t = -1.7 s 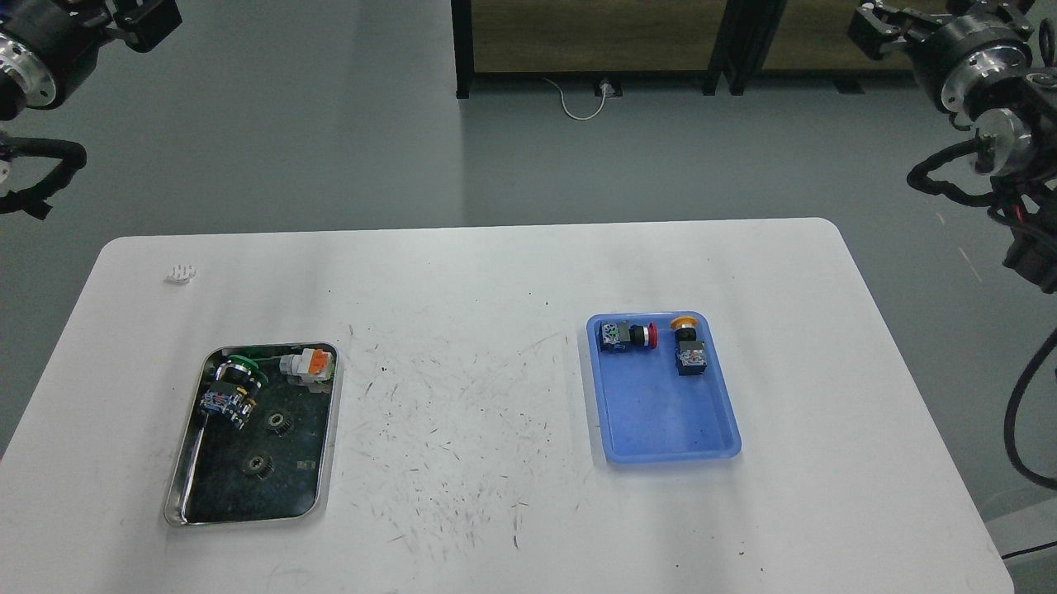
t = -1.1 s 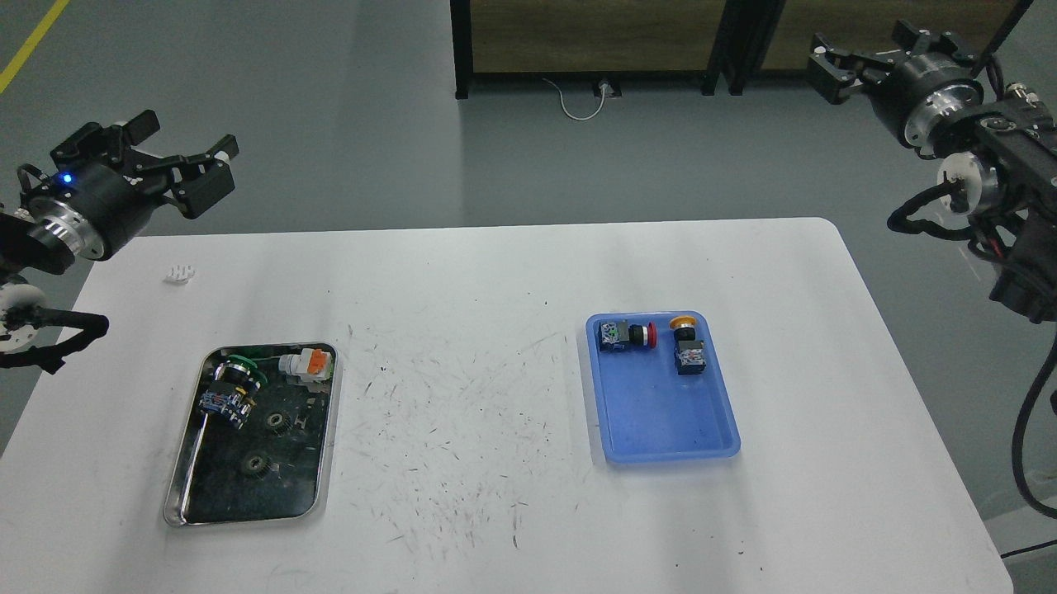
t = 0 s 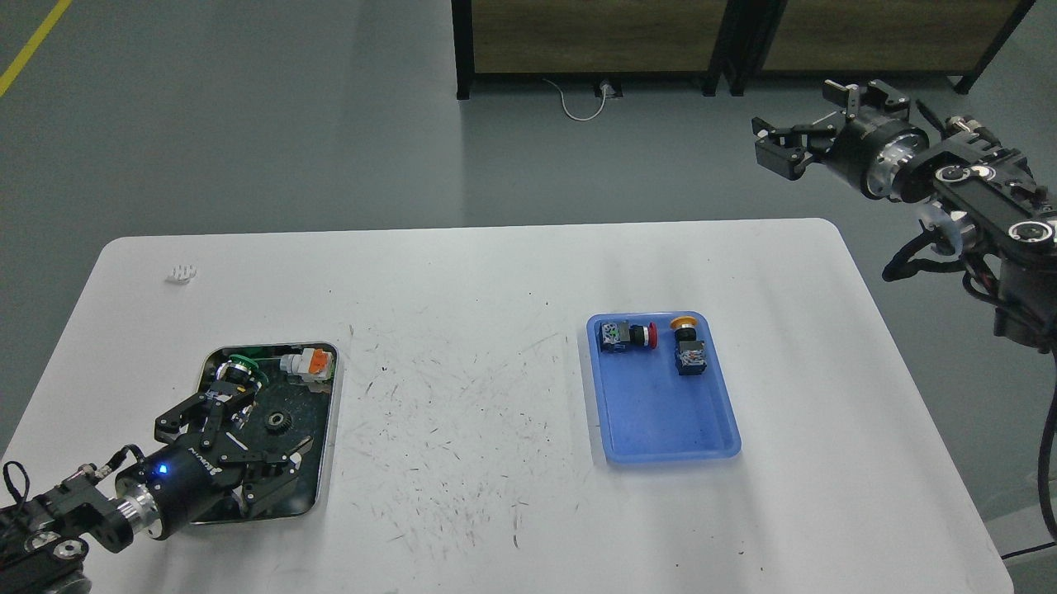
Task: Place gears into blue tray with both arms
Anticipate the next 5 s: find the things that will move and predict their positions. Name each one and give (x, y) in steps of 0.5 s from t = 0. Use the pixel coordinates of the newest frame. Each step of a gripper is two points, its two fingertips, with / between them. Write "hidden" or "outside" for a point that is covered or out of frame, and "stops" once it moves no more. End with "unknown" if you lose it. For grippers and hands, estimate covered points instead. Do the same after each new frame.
small black gear: (256, 465) (256, 465) (256, 465) (256, 465) (258, 468) (263, 470) (272, 421) (406, 416) (484, 457) (489, 458) (494, 458)
robot's left gripper: (294, 393)/(277, 441) (262, 423)/(245, 472) (284, 433)/(269, 477) (279, 440)/(266, 478) (280, 451)/(269, 480) (281, 458)/(274, 475) (277, 399)/(269, 416) (435, 409)/(424, 423) (513, 455)/(499, 467) (517, 446)/(487, 470) (471, 345)/(441, 384)
robot's right gripper: (810, 54)/(813, 118) (808, 64)/(813, 127) (807, 68)/(814, 130) (807, 70)/(814, 131) (804, 72)/(811, 134) (805, 72)/(812, 134) (808, 72)/(815, 133) (822, 85)/(829, 146) (815, 104)/(824, 163) (809, 108)/(818, 166) (748, 137)/(762, 191)

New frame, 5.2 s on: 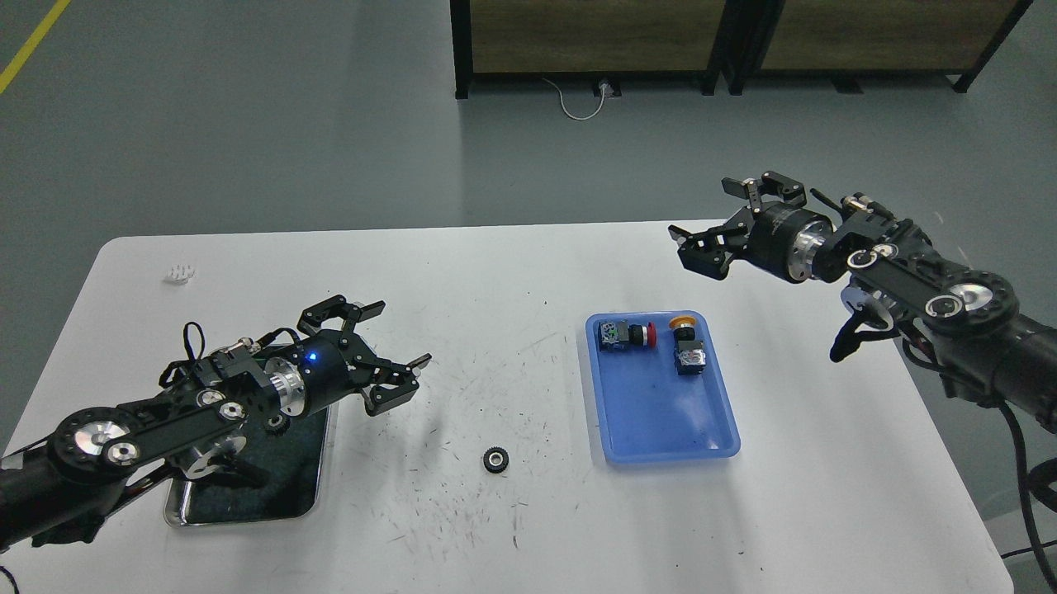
small black gear: (496, 459) (496, 459) (496, 459) (496, 459) (496, 459) (497, 459) (499, 459) (503, 458) (513, 451) (525, 427) (552, 401)
robot's left gripper: (387, 307)/(358, 349) (294, 342)/(263, 387) (291, 352)/(260, 398) (288, 346)/(257, 391) (279, 343)/(248, 388) (276, 342)/(245, 388) (276, 346)/(244, 391) (275, 347)/(243, 392) stops
robot's right gripper: (670, 181)/(692, 229) (555, 283)/(589, 319) (503, 379)/(544, 405) (468, 407)/(513, 428) (460, 422)/(499, 440) (471, 424)/(500, 438) (480, 433)/(504, 443) (487, 435)/(505, 442) (497, 434)/(512, 441) (503, 400)/(517, 408) (536, 353)/(549, 363)

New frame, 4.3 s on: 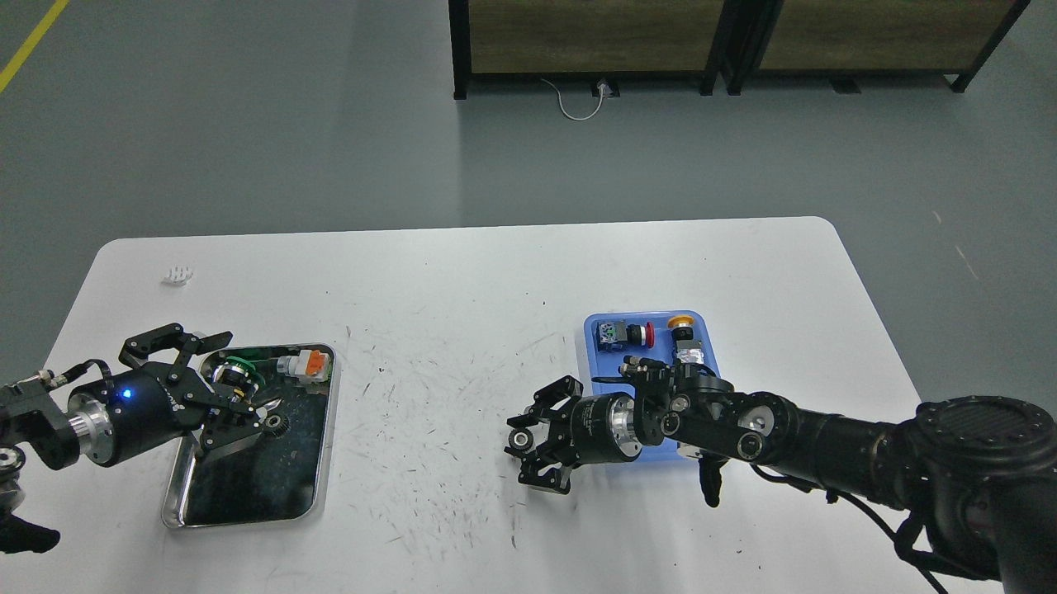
small black gear: (520, 439) (537, 401) (587, 402) (637, 402) (668, 415) stops
robot's left gripper: (272, 350)/(239, 394) (269, 348)/(236, 393) (271, 344)/(238, 389) (278, 343)/(247, 387) (279, 339)/(248, 384) (281, 332)/(250, 377) (314, 325)/(287, 369) (331, 372)/(303, 415) (296, 387)/(268, 424) (323, 398)/(295, 431) (290, 392)/(267, 424)
robot's right gripper: (501, 407)/(515, 415) (520, 368)/(533, 377) (574, 344)/(586, 355) (634, 349)/(646, 362) (654, 383)/(670, 400) (652, 315)/(677, 357) (738, 105)/(730, 167) (818, 48)/(801, 115) (814, 53)/(799, 120) (815, 59)/(800, 125) (812, 71)/(797, 136)

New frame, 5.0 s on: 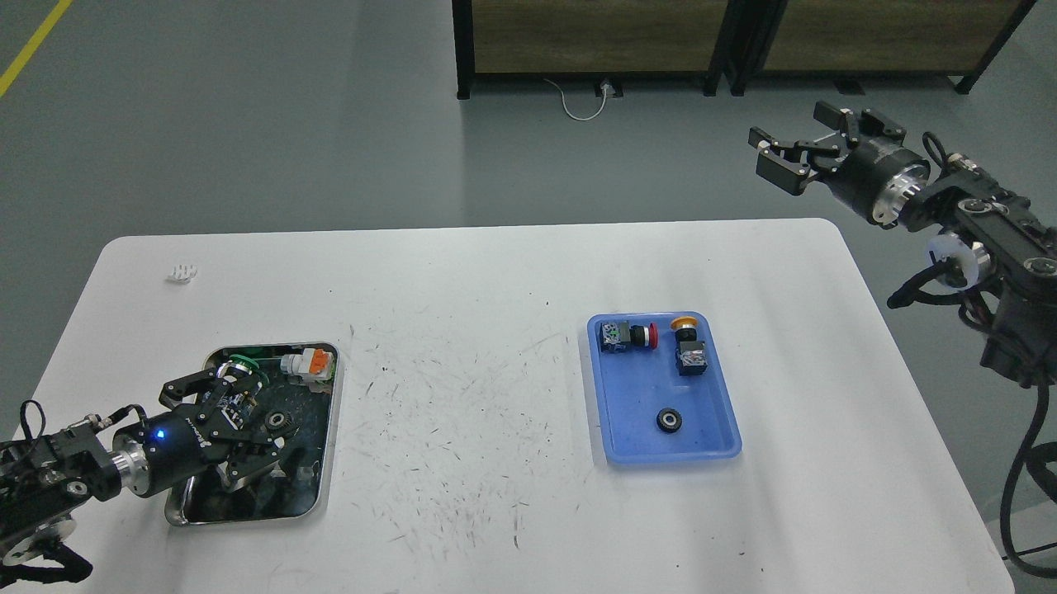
small black gear: (277, 422) (277, 422) (277, 422) (277, 422) (277, 422) (287, 408) (311, 372) (337, 336) (430, 366) (500, 417) (506, 435)
robot's left gripper: (289, 392)/(267, 424) (287, 403)/(266, 431) (298, 412)/(279, 436) (288, 411)/(272, 431) (285, 421)/(275, 433) (290, 409)/(281, 419) (292, 381)/(283, 392) (353, 331)/(345, 341) (473, 347)/(464, 356) (507, 418)/(495, 425) (513, 436)/(497, 442)
robot's right gripper: (811, 72)/(797, 136) (811, 73)/(797, 138) (810, 75)/(797, 140) (810, 77)/(797, 142) (810, 76)/(796, 141) (810, 77)/(797, 141) (810, 91)/(798, 154) (808, 97)/(797, 159) (831, 92)/(819, 155) (847, 58)/(831, 124) (839, 59)/(824, 125)

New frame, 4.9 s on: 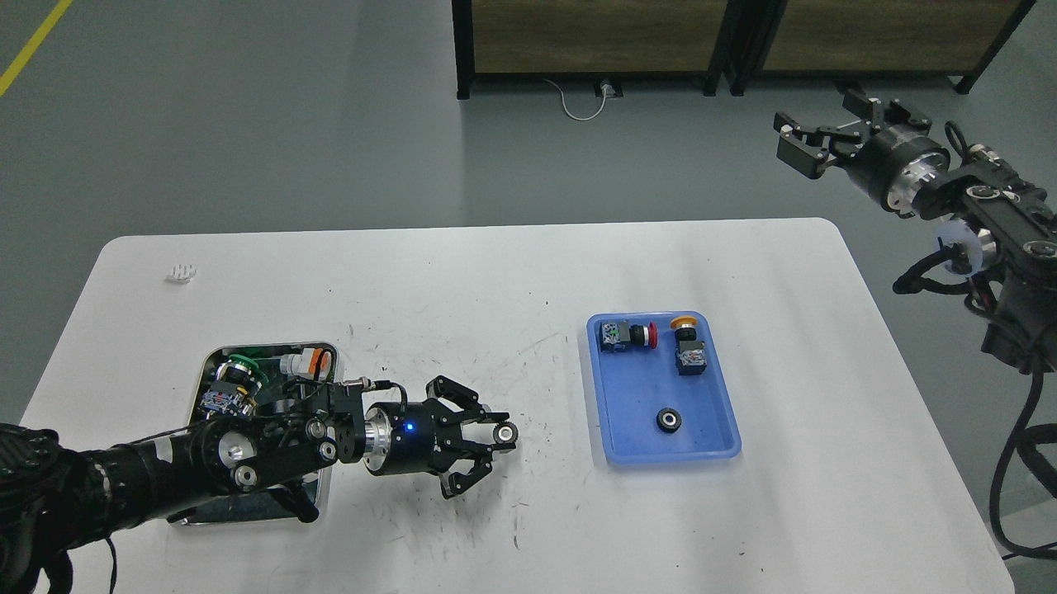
robot's left gripper: (513, 433)/(498, 439) (521, 436)/(490, 448) (527, 361)/(493, 386) (354, 228)/(332, 272) (150, 123)/(146, 184) (42, 85)/(50, 155) (35, 77)/(45, 147) (23, 71)/(35, 142) (18, 69)/(30, 141) (9, 67)/(22, 140) (2, 66)/(15, 139)
robot's right gripper: (841, 59)/(826, 125) (838, 61)/(823, 126) (837, 67)/(823, 132) (726, 126)/(724, 186) (584, 263)/(606, 311) (517, 384)/(556, 417) (492, 398)/(534, 427) (489, 404)/(523, 424) (490, 403)/(521, 420) (490, 407)/(516, 420) (492, 412)/(508, 421)

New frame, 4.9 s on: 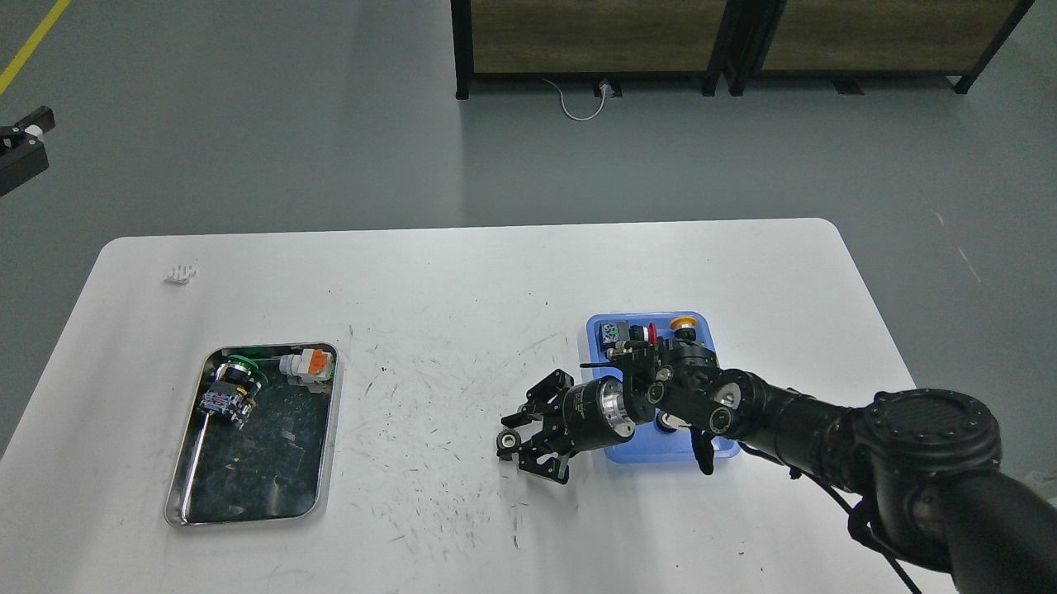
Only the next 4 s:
small black gear: (507, 441) (500, 416) (533, 378) (631, 372) (649, 388) stops
robot's left gripper: (2, 66)/(15, 139) (2, 67)/(15, 139) (9, 76)/(20, 148) (21, 82)/(30, 153) (16, 77)/(27, 148) (16, 75)/(27, 147) (57, 56)/(70, 128) (75, 30)/(101, 108) (32, 44)/(68, 126)
robot's right gripper: (492, 412)/(509, 421) (490, 408)/(504, 415) (541, 330)/(553, 341) (653, 340)/(663, 354) (638, 349)/(656, 371) (632, 266)/(655, 310) (776, 96)/(766, 157) (940, 17)/(907, 88) outside/(932, 53)

